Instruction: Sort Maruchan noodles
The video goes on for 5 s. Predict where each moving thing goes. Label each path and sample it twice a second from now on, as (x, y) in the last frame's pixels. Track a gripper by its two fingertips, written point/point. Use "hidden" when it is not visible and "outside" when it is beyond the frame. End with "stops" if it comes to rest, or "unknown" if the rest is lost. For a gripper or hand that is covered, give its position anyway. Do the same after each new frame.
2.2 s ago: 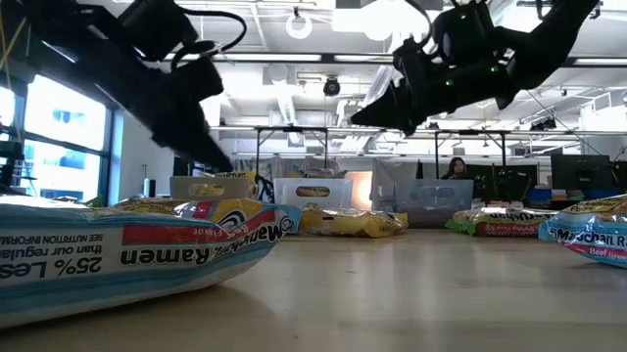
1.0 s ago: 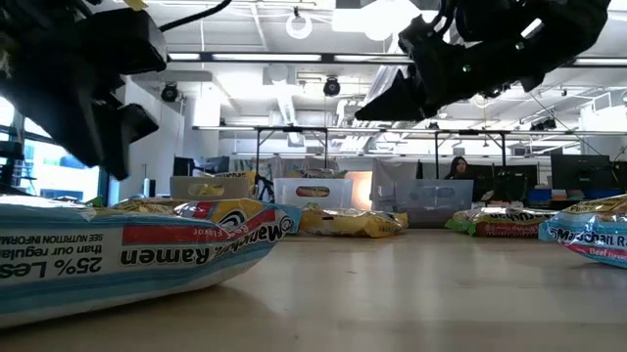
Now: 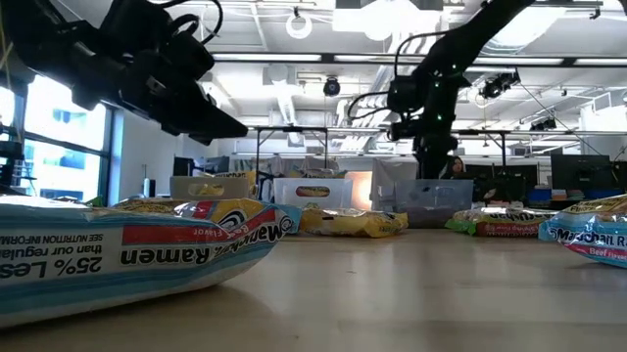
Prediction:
robot's right gripper: (423, 190)/(420, 190) (420, 203)/(416, 202) (415, 207)/(412, 205) (413, 214)/(411, 213) (403, 198)/(403, 198) (402, 177)/(402, 177) (421, 215)/(419, 211) (417, 214)/(416, 214) (403, 186)/(403, 186) (407, 181)/(406, 181) (420, 208)/(420, 208)

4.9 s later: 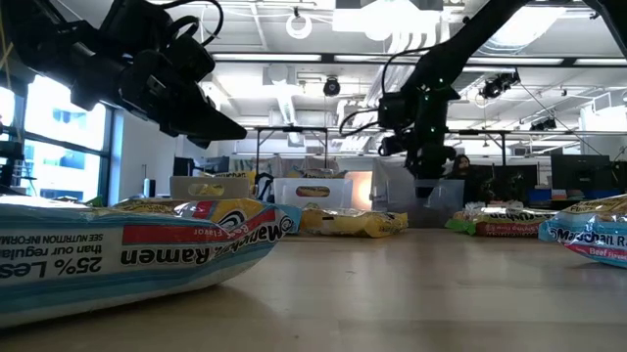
translucent plastic bin: (422, 203) (422, 203) (412, 192) (402, 181) (404, 203) (404, 203) (404, 203) (404, 203) (404, 203) (401, 203) (398, 203)
yellow and red ramen packet: (422, 216) (422, 216) (411, 202) (400, 189) (392, 198) (392, 198) (392, 198) (394, 201) (399, 208) (395, 206) (390, 203)
robot's right gripper: (420, 205)/(420, 205) (419, 218)/(419, 218) (404, 204)/(404, 204) (395, 188)/(395, 188) (386, 180)/(386, 180) (383, 178)/(383, 177) (378, 173)/(380, 169) (374, 171)/(376, 172) (396, 191)/(396, 191) (402, 211)/(402, 211) (396, 203)/(396, 203)

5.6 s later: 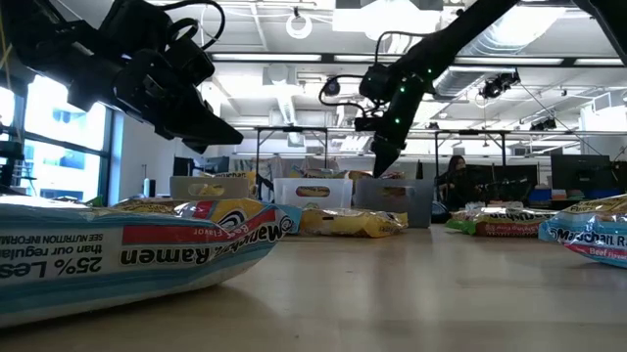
yellow and green ramen packet: (51, 219) (51, 219) (51, 219) (51, 219) (51, 219) (50, 217) (49, 210) (135, 181) (255, 139) (237, 121) (259, 125)
robot's left gripper: (242, 140)/(242, 140) (242, 140)/(242, 140) (242, 140)/(242, 140) (221, 134)/(221, 134) (125, 173)/(106, 160) (89, 224)/(50, 203) (70, 212)/(68, 211) (180, 144)/(180, 144) (252, 93)/(252, 93) (259, 85)/(259, 84) (259, 86)/(259, 86)
robot's right gripper: (375, 177)/(375, 177) (376, 183)/(377, 181) (376, 172)/(378, 168) (390, 128)/(391, 128) (385, 133)/(385, 133) (384, 132)/(384, 132) (393, 134)/(393, 134) (389, 120)/(390, 126) (331, 118)/(336, 140) (275, 91)/(283, 119) (275, 82)/(287, 115)

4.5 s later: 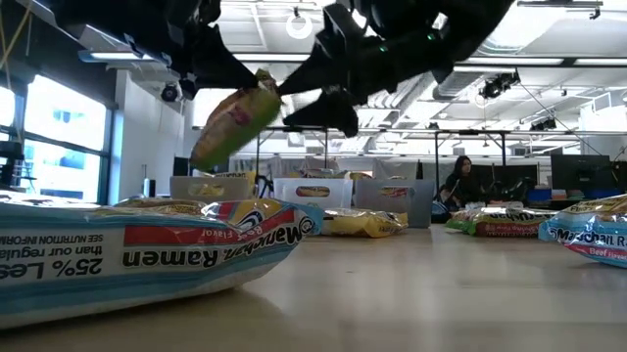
yellow and green ramen packet: (237, 121) (259, 125) (273, 123) (289, 111) (325, 87) (377, 136) (389, 182) (383, 193) stops
robot's left gripper: (259, 85)/(259, 84) (259, 86)/(259, 86) (265, 77)/(265, 77) (268, 76)/(268, 74) (245, 43)/(244, 35) (235, 74)/(235, 73) (233, 78)/(233, 78) (233, 80)/(233, 80) (233, 82)/(233, 82) (233, 88)/(233, 88) (236, 125)/(236, 125)
robot's right gripper: (275, 91)/(283, 119) (275, 82)/(287, 115) (269, 96)/(280, 127) (272, 106)/(276, 116) (327, 85)/(328, 90) (381, 138)/(379, 137) (387, 183)/(385, 182) (381, 185)/(379, 182) (370, 164)/(369, 160) (377, 147)/(377, 147) (375, 131)/(375, 131)

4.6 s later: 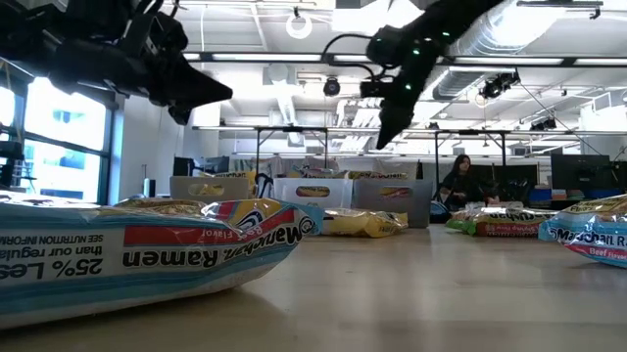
blue beef ramen packet: (615, 232) (615, 232) (615, 232) (615, 232) (608, 233) (592, 234) (583, 235) (577, 236) (566, 239) stops
robot's left gripper: (233, 94)/(233, 94) (237, 129)/(236, 128) (243, 149)/(241, 144) (268, 157)/(266, 152) (278, 153)/(276, 149) (284, 139)/(282, 133) (274, 143)/(270, 136) (274, 148)/(270, 141) (279, 138)/(276, 129) (352, 146)/(347, 129) (440, 200)/(441, 194)
robot's right gripper: (376, 149)/(377, 148) (380, 123)/(380, 123) (421, 111)/(421, 111) (601, 143)/(599, 146) outside (483, 167)/(481, 170) outside outside (556, 197)/(555, 199) (514, 172)/(514, 172) (514, 131)/(514, 131)

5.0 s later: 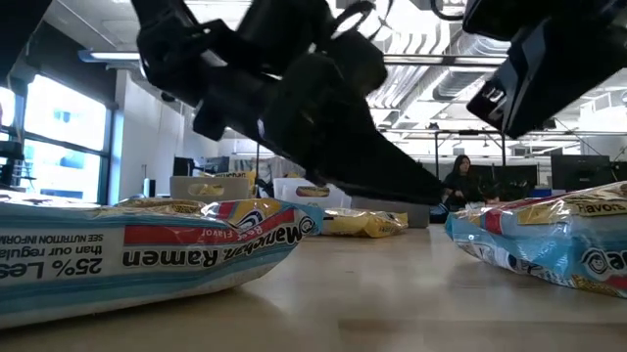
blue beef ramen packet: (566, 239) (566, 238) (586, 240) (586, 225) (579, 206) (556, 196) (555, 199) (544, 194) (531, 188) (509, 175) (480, 157)
robot's left gripper: (440, 200)/(441, 194) (466, 207)/(466, 208) (484, 252)/(484, 256) (483, 199)/(483, 199) (469, 155)/(469, 155) (469, 153)/(469, 153) (472, 137)/(472, 137) (466, 100)/(466, 100) (458, 102)/(458, 102) (436, 105)/(436, 105) (333, 63)/(333, 63)
robot's right gripper: (514, 131)/(514, 131) (508, 119)/(508, 119) (514, 111)/(501, 123) (554, 152)/(525, 175) (554, 126)/(518, 171) (616, 164)/(563, 218) (566, 132)/(529, 183) (570, 98)/(529, 167) (551, 119)/(524, 169) (515, 144)/(506, 165) (491, 130)/(484, 146)

